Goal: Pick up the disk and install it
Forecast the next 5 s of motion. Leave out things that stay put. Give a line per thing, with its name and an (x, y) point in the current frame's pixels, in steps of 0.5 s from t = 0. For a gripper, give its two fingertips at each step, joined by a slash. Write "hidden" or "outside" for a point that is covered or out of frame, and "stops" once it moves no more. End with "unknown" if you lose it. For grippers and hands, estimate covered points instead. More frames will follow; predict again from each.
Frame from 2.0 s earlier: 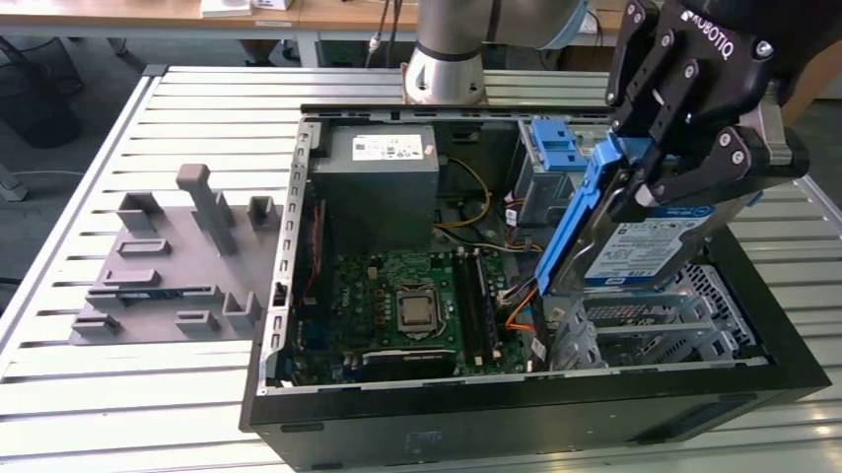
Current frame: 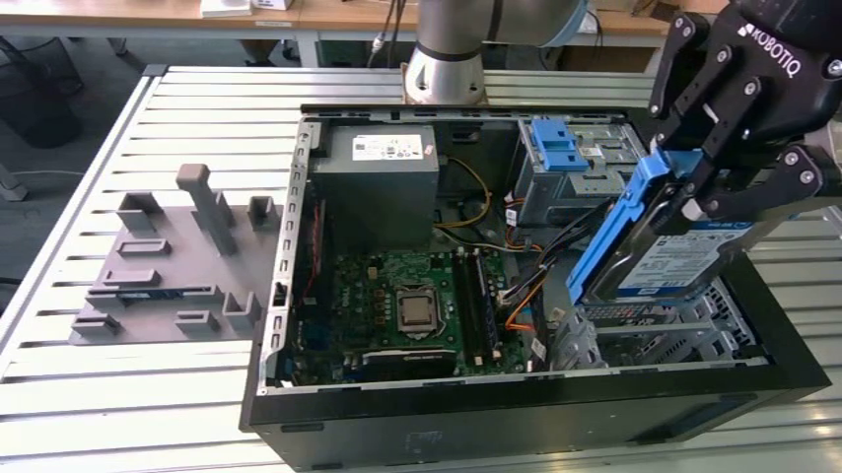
hard disk in blue caddy: (680, 231) (688, 231) (689, 231) (693, 234) (696, 237) (698, 239) (699, 242) (700, 245) (701, 248) stops
black Robotiq gripper: (668, 230)/(657, 208) (678, 230)/(666, 208) (679, 231)/(667, 209) (683, 234)/(671, 211) (687, 237)/(675, 215) (689, 240)/(677, 218) (691, 243)/(679, 221) (692, 246)/(680, 224) (693, 251)/(681, 228) stops

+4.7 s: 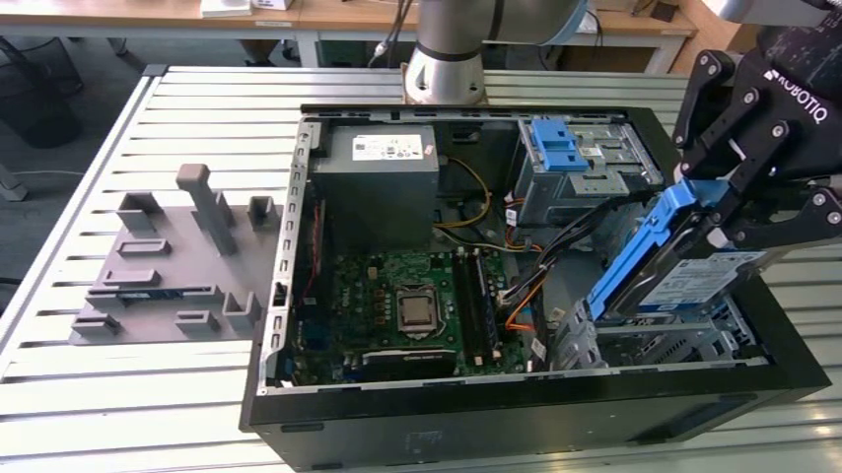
black Robotiq gripper: (693, 256)/(682, 234) (692, 258)/(680, 236) (691, 259)/(679, 237) (690, 261)/(678, 238) (689, 262)/(677, 240) (688, 263)/(676, 240) (687, 264)/(675, 241) (685, 265)/(674, 242) (684, 266)/(672, 244) stops

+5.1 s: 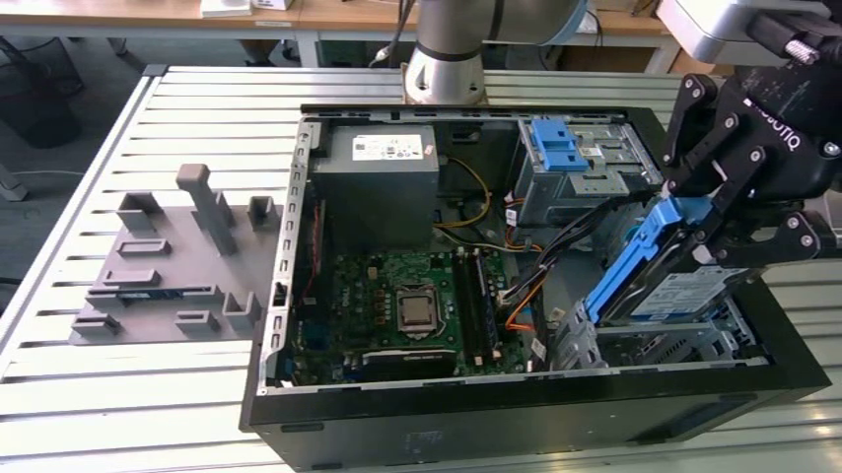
hard disk in blue caddy: (692, 264) (691, 265) (689, 267) (688, 268) (686, 270) (684, 272) (683, 275) (681, 276) (680, 278) stops
black Robotiq gripper: (680, 271)/(668, 248) (678, 272)/(667, 250) (677, 274)/(666, 252) (675, 276)/(664, 254) (672, 278)/(662, 256) (670, 280)/(659, 258) (667, 282)/(657, 260) (665, 285)/(654, 263) (662, 287)/(652, 265) stops

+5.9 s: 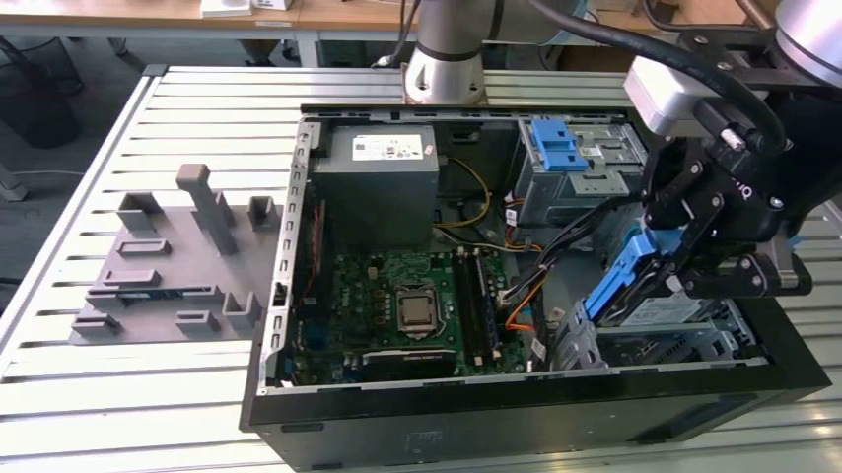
hard disk in blue caddy: (674, 285) (672, 287) (671, 289) (669, 291) (668, 294) (666, 297) (663, 299) (661, 301) stops
black Robotiq gripper: (654, 296)/(645, 273) (651, 298)/(642, 276) (649, 300)/(640, 278) (646, 303)/(637, 281) (644, 306)/(634, 284) (641, 309)/(631, 286) (637, 312)/(628, 290) (635, 315)/(626, 292) (633, 317)/(624, 294) stops

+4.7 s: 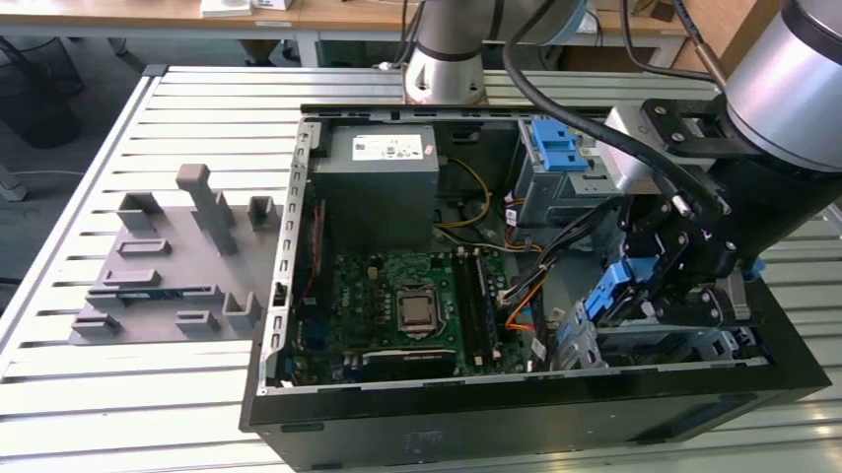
hard disk in blue caddy: (658, 305) (657, 307) (656, 309) (653, 313) (646, 319) (640, 326) (634, 332) stops

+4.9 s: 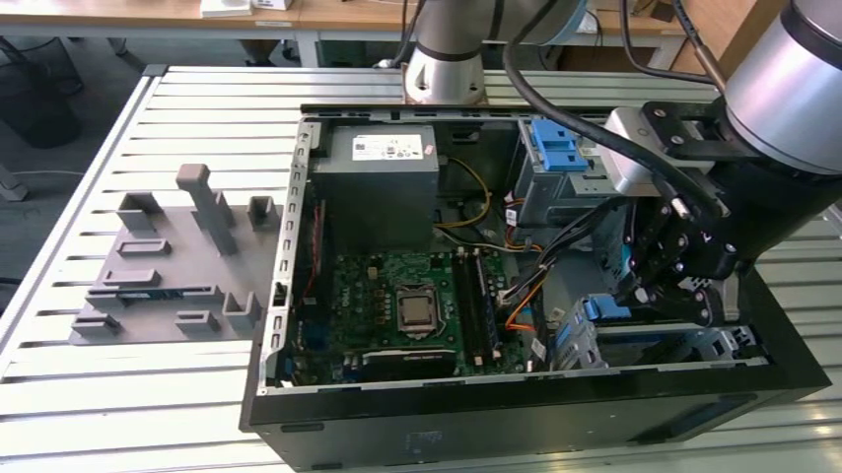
black Robotiq gripper: (626, 305)/(622, 297) (642, 304)/(638, 296) (657, 302)/(654, 294) (672, 298)/(668, 290) (676, 296)/(672, 288) (682, 293)/(678, 285) (686, 290)/(682, 282) (688, 286)/(684, 278) (689, 281)/(685, 273) (685, 270)/(682, 262) (680, 258)/(676, 251)

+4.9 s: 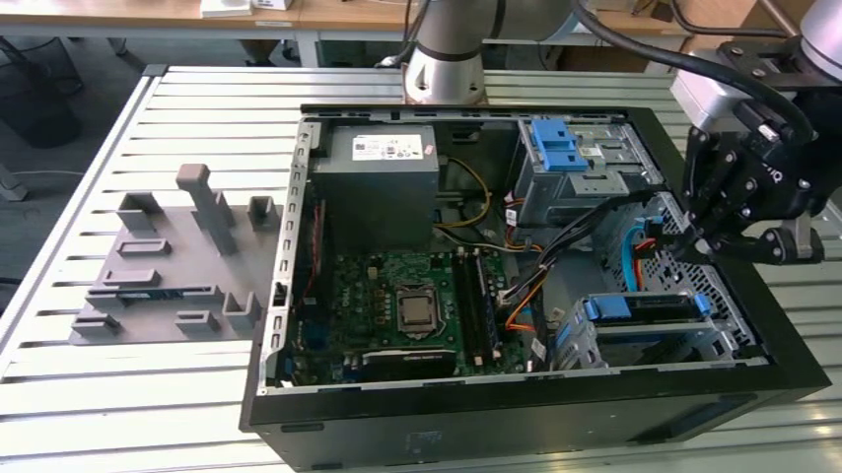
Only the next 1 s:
black Robotiq gripper: (682, 260)/(678, 252) (676, 251)/(672, 244) (671, 244)/(667, 236)

